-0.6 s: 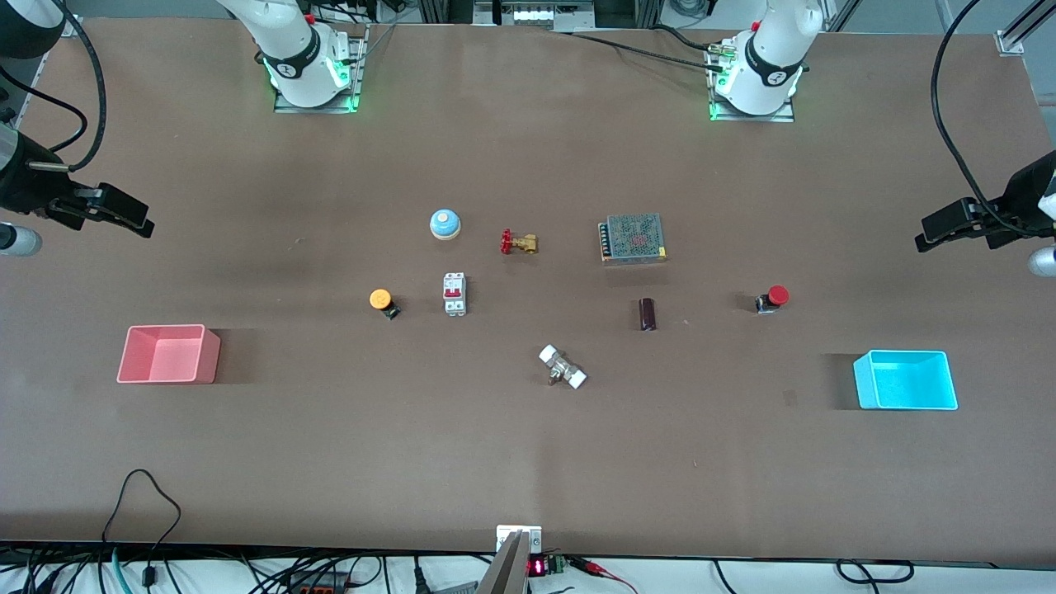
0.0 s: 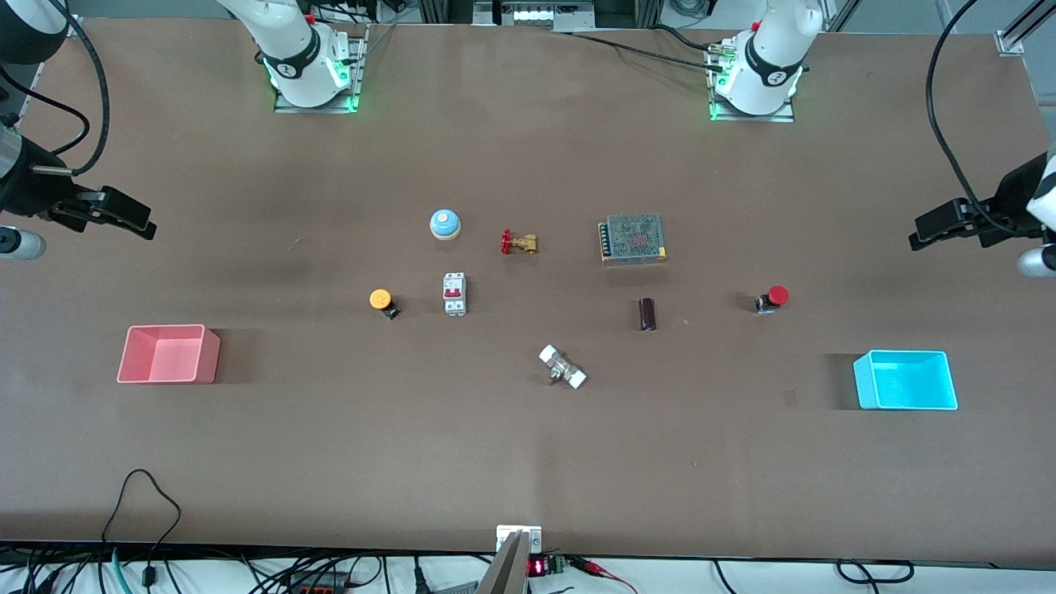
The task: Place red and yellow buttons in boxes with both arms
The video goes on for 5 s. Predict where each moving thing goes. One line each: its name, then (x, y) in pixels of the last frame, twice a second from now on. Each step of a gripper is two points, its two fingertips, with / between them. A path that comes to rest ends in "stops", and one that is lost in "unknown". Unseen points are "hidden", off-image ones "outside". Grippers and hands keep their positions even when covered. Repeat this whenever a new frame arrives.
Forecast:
red push button: (772, 299) (772, 299) (772, 299) (772, 299) (772, 299) (772, 299) (778, 303) (797, 310) (885, 330) (918, 353) (920, 366)
robot's left gripper: (913, 244)/(977, 242) (858, 288)/(913, 285) (805, 323)/(852, 322) (765, 317)/(807, 315) (756, 302)/(797, 300) (753, 298)/(787, 295) (758, 296)/(776, 295) (780, 308)/(799, 307) (870, 325)/(890, 322) (903, 350)/(924, 347) (914, 359)/(934, 356)
robot's right gripper: (87, 227)/(150, 234) (137, 240)/(199, 242) (198, 264)/(256, 263) (269, 282)/(321, 283) (319, 300)/(367, 301) (344, 307)/(389, 307) (347, 308)/(391, 308) (354, 306)/(398, 306) (360, 305)/(401, 304) (368, 306)/(395, 305) (373, 307)/(391, 305)

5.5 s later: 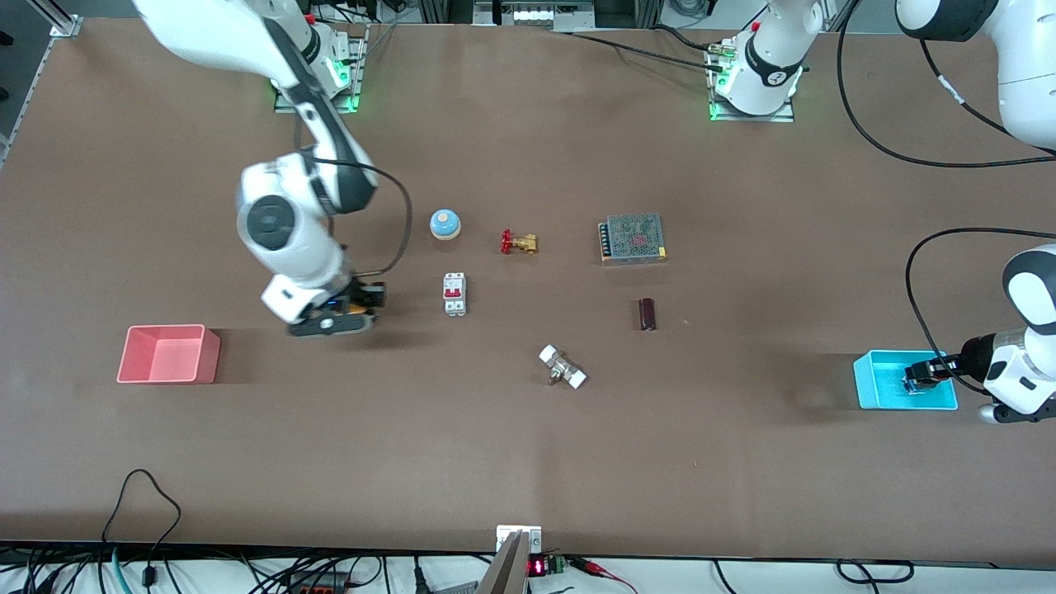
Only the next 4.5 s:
yellow push button: (361, 305) (276, 323) (191, 340) (143, 353) (157, 355) (164, 355) (169, 355) stops
robot's left gripper: (908, 374)/(927, 372) (889, 369)/(907, 367) (888, 369)/(905, 366) (884, 369)/(910, 365) (903, 383)/(948, 380) (881, 337)/(939, 342) (914, 285)/(975, 282) (909, 263)/(970, 261) (905, 259)/(965, 257) (913, 243)/(975, 240)
robot's right gripper: (349, 313)/(368, 311) (154, 309)/(177, 305) (127, 341)/(148, 336) (135, 356)/(155, 352) (154, 357)/(173, 352) (158, 357)/(177, 353) (156, 358)/(181, 352) (144, 360)/(187, 350) (109, 350)/(161, 338) (62, 266)/(128, 258)

